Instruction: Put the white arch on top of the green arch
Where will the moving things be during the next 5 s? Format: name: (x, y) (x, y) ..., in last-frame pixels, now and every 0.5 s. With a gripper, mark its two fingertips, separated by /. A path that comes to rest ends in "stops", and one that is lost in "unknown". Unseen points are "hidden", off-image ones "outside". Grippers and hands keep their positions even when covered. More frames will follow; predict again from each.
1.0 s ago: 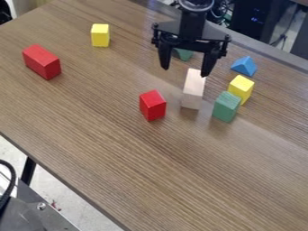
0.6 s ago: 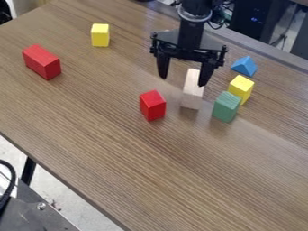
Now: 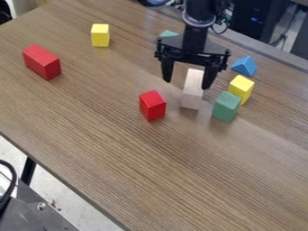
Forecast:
white wooden arch block: (193, 89) (193, 88) (190, 87) (211, 49) (222, 7) (191, 6) (180, 14) (175, 23) (176, 29) (178, 31) (179, 31)
black robot gripper: (167, 82)/(205, 89) (174, 84)/(210, 91) (176, 94)/(201, 99) (195, 60)/(224, 58) (207, 15)/(234, 8) (187, 17)/(199, 6) (178, 24)/(183, 12) (174, 33)/(180, 21) (176, 39)/(182, 27) (177, 41)/(183, 29) (177, 40)/(184, 29)

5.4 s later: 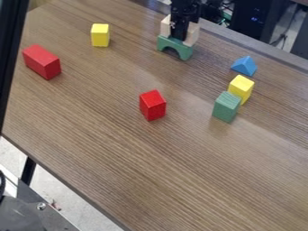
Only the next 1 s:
black robot gripper: (178, 40)/(185, 28) (177, 43)/(189, 27) (176, 45)/(191, 26)

